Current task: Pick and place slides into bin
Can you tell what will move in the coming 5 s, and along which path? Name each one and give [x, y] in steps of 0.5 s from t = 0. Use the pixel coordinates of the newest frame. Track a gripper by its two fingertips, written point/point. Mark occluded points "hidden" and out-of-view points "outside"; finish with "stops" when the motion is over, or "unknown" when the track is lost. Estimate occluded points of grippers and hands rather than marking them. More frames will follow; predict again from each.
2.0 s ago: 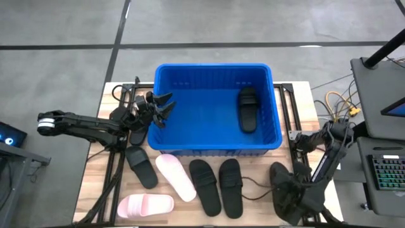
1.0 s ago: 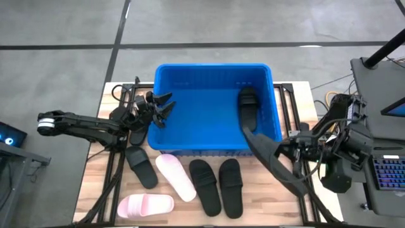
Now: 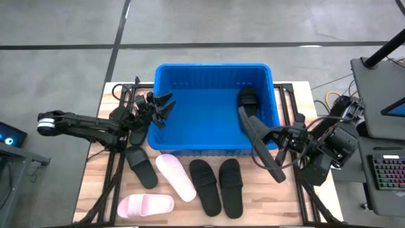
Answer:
black slide sandal: [261, 143] [256, 127] [255, 111] [254, 101] [253, 101] [252, 103] [252, 104] stops
robot's right gripper: [264, 129]/[264, 129] [262, 117]/[262, 116] [261, 98]/[262, 98] [260, 87]/[261, 86] [254, 86]/[254, 86] [251, 95]/[251, 95] [251, 95]/[252, 95] [251, 95]/[251, 94] [249, 93]/[249, 92] [251, 95]/[251, 92] [253, 100]/[255, 94]

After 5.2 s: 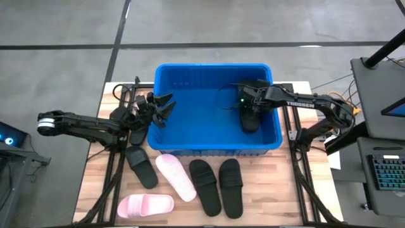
robot's right gripper: [254, 100]/[256, 94] [256, 102]/[259, 95] [255, 102]/[259, 96] [245, 99]/[248, 94] [234, 112]/[236, 106] [238, 135]/[237, 128] [241, 158]/[238, 148] [234, 169]/[233, 159] [236, 182]/[235, 173] [235, 186]/[235, 177] [234, 190]/[233, 182]

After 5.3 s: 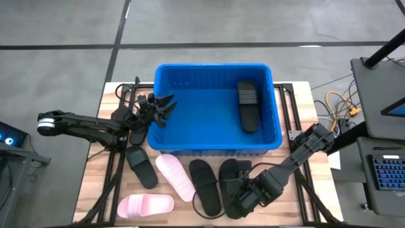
robot's right gripper: [234, 189]/[234, 181] [234, 191]/[234, 184] [233, 191]/[232, 184] [234, 189]/[234, 182] [231, 188]/[230, 182] [231, 186]/[230, 180] [231, 189]/[231, 182] [232, 186]/[232, 180] [230, 181]/[230, 177] stops

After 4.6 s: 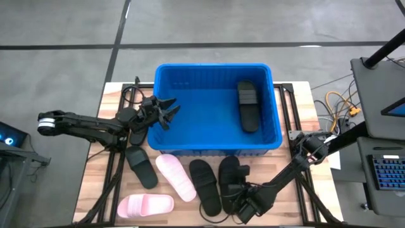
black slide sandal: [230, 186] [230, 186] [230, 186] [228, 189] [225, 193] [224, 193] [221, 195] [217, 192] [213, 189] [212, 182] [211, 176]
robot's right gripper: [229, 182]/[230, 177] [228, 179]/[229, 177] [228, 178]/[228, 178] [225, 181]/[225, 181] [226, 180]/[226, 180] [225, 180]/[225, 180] [220, 182]/[220, 181] [218, 177]/[218, 176] [216, 172]/[216, 172] [216, 168]/[216, 167] [215, 160]/[216, 159]

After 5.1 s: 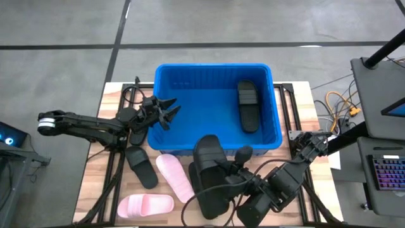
black slide sandal: [211, 175] [214, 162] [219, 141] [217, 138] [221, 120] [225, 113] [229, 111] [226, 107] [224, 104] [224, 102] [225, 100]
robot's right gripper: [215, 159]/[216, 159] [219, 147]/[219, 146] [225, 125]/[225, 124] [223, 120]/[223, 120] [226, 104]/[226, 103] [227, 99]/[227, 99] [232, 99]/[232, 99] [227, 90]/[227, 90] stops

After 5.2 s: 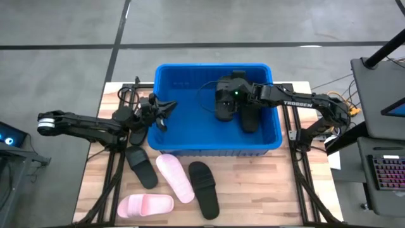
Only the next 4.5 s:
robot's right gripper: [226, 87]/[226, 87] [222, 90]/[222, 89] [221, 93]/[221, 92] [223, 97]/[223, 97] [226, 97]/[226, 97] [227, 98]/[227, 98] [226, 96]/[226, 96] [226, 96]/[226, 96] [226, 98]/[225, 95] [227, 100]/[226, 93]

